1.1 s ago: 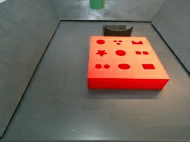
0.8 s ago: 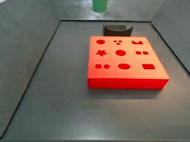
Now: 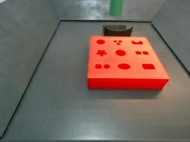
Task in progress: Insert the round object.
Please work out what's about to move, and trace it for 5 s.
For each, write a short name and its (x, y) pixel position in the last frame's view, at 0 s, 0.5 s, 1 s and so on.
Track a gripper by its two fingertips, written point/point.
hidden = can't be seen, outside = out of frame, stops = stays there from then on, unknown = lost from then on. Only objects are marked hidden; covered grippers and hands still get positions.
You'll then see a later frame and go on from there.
green cylinder: (117, 0) (128, 8) (134, 19) (131, 27) (130, 33) (131, 33) (131, 35) (132, 36) (130, 36) (125, 36) (125, 36)
gripper: outside outside/(121, 1) (140, 14)/(127, 17) (139, 26)/(127, 28) (135, 29)/(123, 31) (138, 28)/(125, 29) (138, 31)/(125, 32) (139, 33)/(127, 32) (138, 34)/(126, 32) (134, 34)/(121, 32) (131, 33)/(119, 31)

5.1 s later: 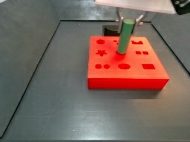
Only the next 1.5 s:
green cylinder: (126, 36) (124, 42) (122, 48) (121, 52)
gripper: (133, 34)/(120, 32) (129, 36)/(117, 34) (129, 41)/(118, 39) (127, 51)/(117, 49)

